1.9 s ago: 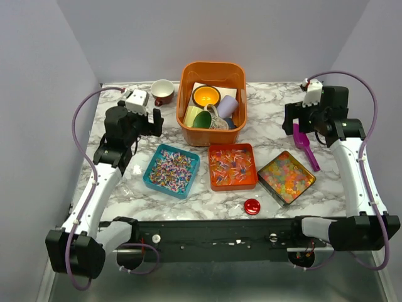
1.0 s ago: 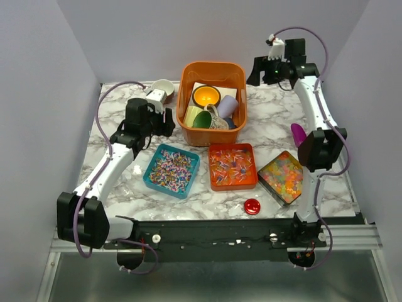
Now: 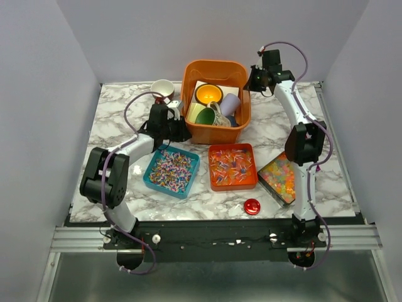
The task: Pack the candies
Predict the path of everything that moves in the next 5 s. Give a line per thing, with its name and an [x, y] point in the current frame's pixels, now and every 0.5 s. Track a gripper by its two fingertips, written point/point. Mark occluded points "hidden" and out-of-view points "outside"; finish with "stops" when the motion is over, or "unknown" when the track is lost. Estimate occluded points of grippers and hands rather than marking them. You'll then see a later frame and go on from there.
orange bin of dishes: [215, 102] [230, 96] [223, 102] [218, 108] [218, 108] [218, 108] [224, 106] [238, 102] [238, 98] [237, 93] [236, 93]
robot's left gripper: [188, 135]/[191, 135] [189, 117]/[193, 117] [186, 98]/[193, 97] [176, 107]/[184, 107] [169, 114]/[172, 114] [197, 151]/[197, 151] [218, 144]/[218, 144] [214, 126]/[214, 126] [200, 105]/[200, 105] [179, 99]/[185, 100] [180, 133]/[185, 135]
robot's right gripper: [245, 90]/[245, 90] [260, 94]/[260, 94] [252, 95]/[252, 95] [245, 96]/[245, 96] [246, 96]/[246, 96] [247, 95]/[247, 95] [252, 97]/[252, 97] [268, 102]/[268, 102] [233, 111]/[242, 118] [246, 112]/[247, 112] [244, 119]/[244, 119]

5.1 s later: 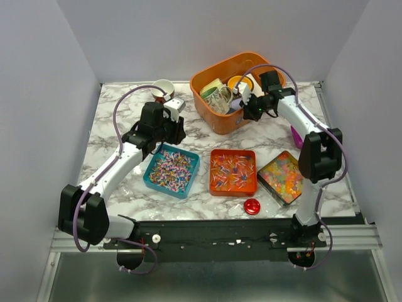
orange bin of dishes: [236, 93] [221, 86] stops
teal candy tray: [171, 171] [171, 171] [173, 170] [181, 163] [186, 155] stops
orange candy tray: [233, 172] [233, 172] [233, 172] [232, 167] [230, 145] [229, 142] stops
gold tin of gummy candies: [286, 178] [286, 178] [286, 178] [286, 178] [286, 178] [286, 178] [285, 177] [282, 175] [276, 152] [276, 146] [276, 143]
purple plastic scoop: [305, 146] [305, 146] [305, 146] [305, 146] [305, 146] [305, 146] [305, 146] [305, 146] [314, 145] [324, 144] [329, 143]
robot's left gripper: [180, 133]/[185, 135] [181, 142]/[185, 144] [185, 163]/[185, 163] [194, 153]/[194, 153] [202, 134]/[202, 134] [197, 125]/[197, 125] [189, 144]/[189, 144] [161, 149]/[173, 151] [114, 143]/[130, 145] [101, 154]/[118, 158] [95, 164]/[110, 171]
robot's right gripper: [242, 118]/[242, 118] [223, 111]/[223, 111] [237, 149]/[237, 149] [233, 153]/[233, 153] [224, 125]/[224, 125] [249, 123]/[249, 123] [273, 167]/[273, 167] [273, 160]/[273, 160] [264, 124]/[264, 124] [263, 120]/[263, 120] [264, 112]/[274, 101]

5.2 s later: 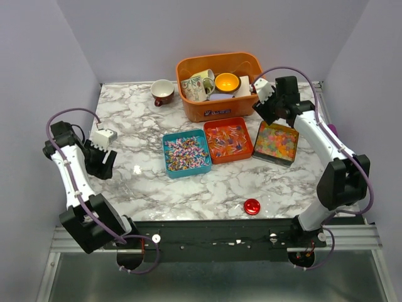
clear jar: [120, 186] [120, 186] [120, 186] [120, 186] [121, 185] [138, 173] [174, 172] [214, 176] [218, 180] [219, 183] [220, 184]
robot's left gripper: [97, 168]/[112, 176] [97, 163]/[110, 169] [104, 168]/[113, 174] [99, 163]/[111, 172] [104, 164]/[113, 174] [124, 166]/[124, 166] [190, 159]/[190, 159] [212, 164]/[212, 164] [211, 163]/[216, 168] [211, 155]/[219, 165] [214, 137]/[222, 149]
robot's right gripper: [263, 117]/[273, 106] [262, 118]/[272, 107] [262, 120]/[272, 109] [259, 122]/[268, 112] [259, 124]/[268, 115] [260, 121]/[268, 112] [292, 126]/[307, 122] [313, 143]/[328, 145] [323, 145]/[338, 147] [321, 153]/[332, 155] [326, 154]/[327, 154]

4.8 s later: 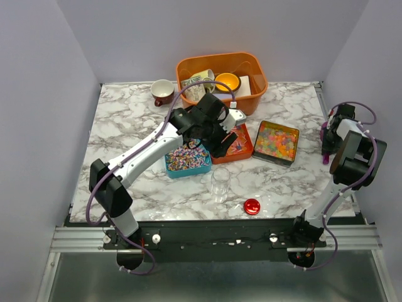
purple plastic scoop: [327, 142] [316, 130] [267, 113] [240, 131] [232, 143] [232, 145] [232, 144] [231, 145] [228, 143] [226, 136] [224, 114]
robot's left gripper: [216, 144]/[224, 155] [205, 120]/[214, 135] [187, 111]/[196, 129] [185, 108]/[191, 127] [191, 108]/[194, 125] [195, 113]/[194, 129] [201, 123]/[198, 137] [211, 128]/[207, 140] [213, 133]/[212, 135] [209, 141]/[209, 141] [197, 106]/[197, 106]
robot's right gripper: [326, 154]/[328, 154] [325, 139]/[326, 139] [270, 129]/[270, 129] [251, 146]/[251, 145] [244, 156]/[244, 155] [246, 158]/[246, 157] [246, 159]/[246, 158] [244, 156]/[244, 155] [242, 155]/[242, 154] [244, 144]/[243, 135] [252, 135]/[262, 115]

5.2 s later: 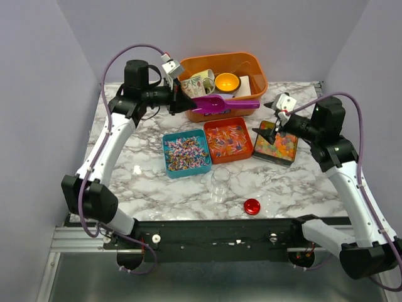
purple plastic scoop: [223, 104] [225, 109] [225, 114] [225, 115] [225, 115] [225, 115] [221, 115] [217, 115] [211, 120] hidden hidden
robot's left gripper: [197, 105]/[197, 105] [204, 114]/[204, 114] [203, 115]/[203, 115] [203, 116]/[203, 116] [202, 116]/[202, 116] [202, 116]/[202, 116] [199, 113]/[202, 115] [157, 129]/[164, 127] [160, 165]/[160, 165] [165, 176]/[165, 176] [168, 174]/[168, 174]
robot's right gripper: [253, 128]/[264, 105] [249, 124]/[254, 101] [246, 124]/[248, 101] [242, 129]/[242, 111] [239, 125]/[239, 111] [238, 121]/[238, 112] [239, 121]/[239, 115] [243, 108]/[242, 102] [223, 118]/[220, 114] [214, 119]/[210, 116] [211, 121]/[207, 118]

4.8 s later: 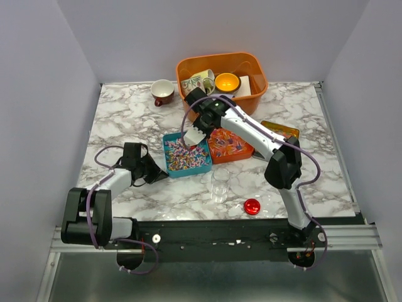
purple plastic scoop: hidden hidden hidden [202, 130] hidden hidden hidden hidden hidden [197, 139] [193, 142]
robot's left gripper: [168, 175]/[168, 175] [168, 173]/[168, 173] [168, 172]/[168, 172] [168, 169]/[168, 169] [168, 168]/[168, 168] [168, 167]/[168, 167] [169, 167]/[169, 167] [172, 179]/[172, 179] [176, 178]/[176, 178] stops
robot's right gripper: [211, 120]/[207, 117] [210, 124]/[206, 122] [207, 124]/[202, 122] [209, 121]/[205, 119] [205, 132]/[200, 130] [204, 138]/[199, 135] [211, 132]/[207, 129] [213, 133]/[210, 129] [211, 132]/[207, 129] [205, 130]/[201, 128] [202, 135]/[198, 133]

